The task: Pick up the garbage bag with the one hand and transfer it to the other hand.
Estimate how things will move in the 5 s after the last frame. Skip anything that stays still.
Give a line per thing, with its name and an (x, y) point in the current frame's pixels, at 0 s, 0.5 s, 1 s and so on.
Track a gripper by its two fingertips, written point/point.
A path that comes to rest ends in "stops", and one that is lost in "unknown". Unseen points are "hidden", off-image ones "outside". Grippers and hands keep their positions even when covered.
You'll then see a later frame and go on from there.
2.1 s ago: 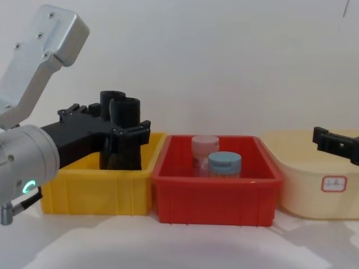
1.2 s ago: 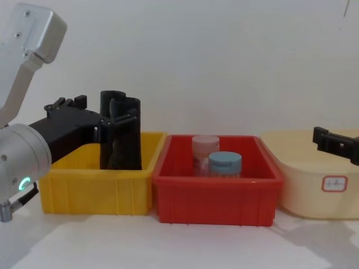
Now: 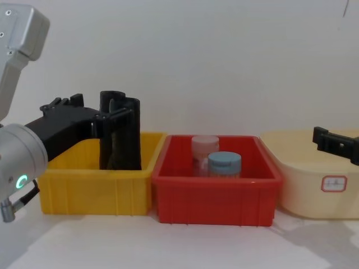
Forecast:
black garbage bag roll: (125, 149) (125, 149) (125, 149) (125, 149) (125, 149) (125, 149) (125, 148) (125, 146) (135, 122) (158, 99) (198, 88)
left gripper: (79, 100)/(129, 115) (75, 110)/(125, 118) (76, 115)/(124, 120) (82, 118)/(129, 123) (90, 120)/(134, 125) (98, 122)/(139, 127) (106, 119)/(141, 123) (114, 115)/(142, 118) (129, 89)/(153, 91) (154, 65)/(177, 66) (194, 52)/(217, 53)

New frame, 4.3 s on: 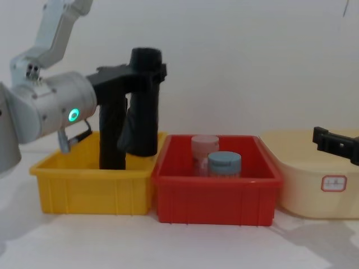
black garbage bag roll: (142, 103) (182, 93) (222, 82) (260, 73) (283, 74) (291, 75) (293, 75) stops
left gripper: (138, 69)/(162, 71) (178, 57)/(201, 58) (218, 45)/(241, 46) (255, 35)/(279, 35) (280, 34)/(303, 34) (288, 34)/(312, 34) (290, 34)/(314, 34) stops
right gripper: (317, 135)/(358, 118) (317, 135)/(358, 118) (317, 135)/(358, 118) (317, 135)/(358, 118) (317, 135)/(358, 118) (314, 131)/(358, 114) (292, 124)/(341, 107) (275, 117)/(326, 101) (274, 111)/(325, 97) (270, 109)/(320, 96) (265, 112)/(309, 99)

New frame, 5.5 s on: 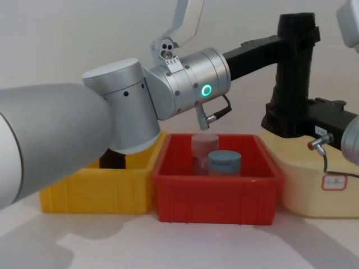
black garbage bag roll: (291, 76) (289, 77) (312, 79) (335, 81) (358, 83) hidden hidden hidden hidden hidden hidden
left gripper: (292, 34)/(315, 34) (286, 35)/(324, 33) (285, 36)/(326, 33) (284, 36)/(328, 33) (283, 36)/(330, 32) (272, 34)/(319, 30) (261, 31)/(309, 28) (217, 24)/(269, 22) (151, 23)/(211, 22) (116, 24)/(179, 23) (95, 25)/(161, 24)
right gripper: (270, 112)/(292, 104) (269, 113)/(290, 105) (294, 109)/(313, 101) (320, 104)/(336, 98) (346, 100)/(358, 94) outside outside (347, 69)/(358, 54) (299, 79)/(338, 63) (259, 100)/(304, 82) (225, 122)/(267, 104)

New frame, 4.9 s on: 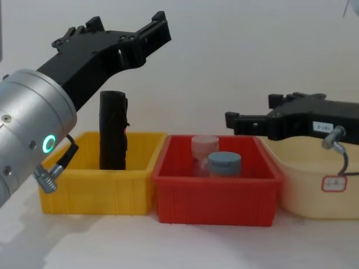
left gripper: (96, 25)/(162, 24) (91, 25)/(156, 24) stops
right gripper: (229, 120)/(272, 101) (207, 130)/(248, 116) (190, 140)/(231, 128) (183, 147)/(223, 134) (194, 148)/(233, 137) (205, 149)/(243, 139) (216, 150)/(254, 141) (219, 149)/(256, 141) (217, 144)/(255, 137) (216, 149)/(254, 142) (215, 155)/(253, 147)

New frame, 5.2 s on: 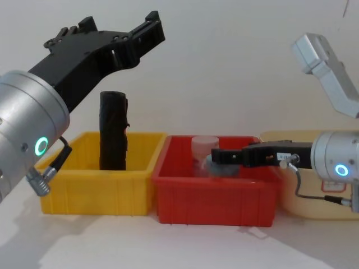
toothpick jar with blue lid: (223, 180) (224, 180) (224, 180) (224, 180) (224, 180) (224, 180) (224, 180) (226, 178) (231, 145) (266, 112) (297, 108)
right gripper: (215, 156)/(252, 149) (215, 148)/(253, 141) (214, 146)/(252, 140) (210, 147)/(248, 140) (207, 151)/(245, 144) (205, 157)/(242, 149) (205, 162)/(236, 155) (210, 163)/(232, 156) (217, 126)/(238, 121) (253, 94)/(274, 90) (283, 92)/(304, 87)

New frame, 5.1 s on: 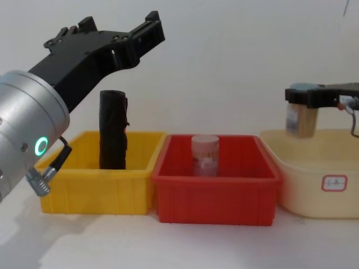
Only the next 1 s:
toothpick jar with blue lid: (302, 110) (319, 161) (307, 165)
right gripper: (288, 95)/(310, 90) (303, 110)/(339, 102) (298, 101)/(340, 93)

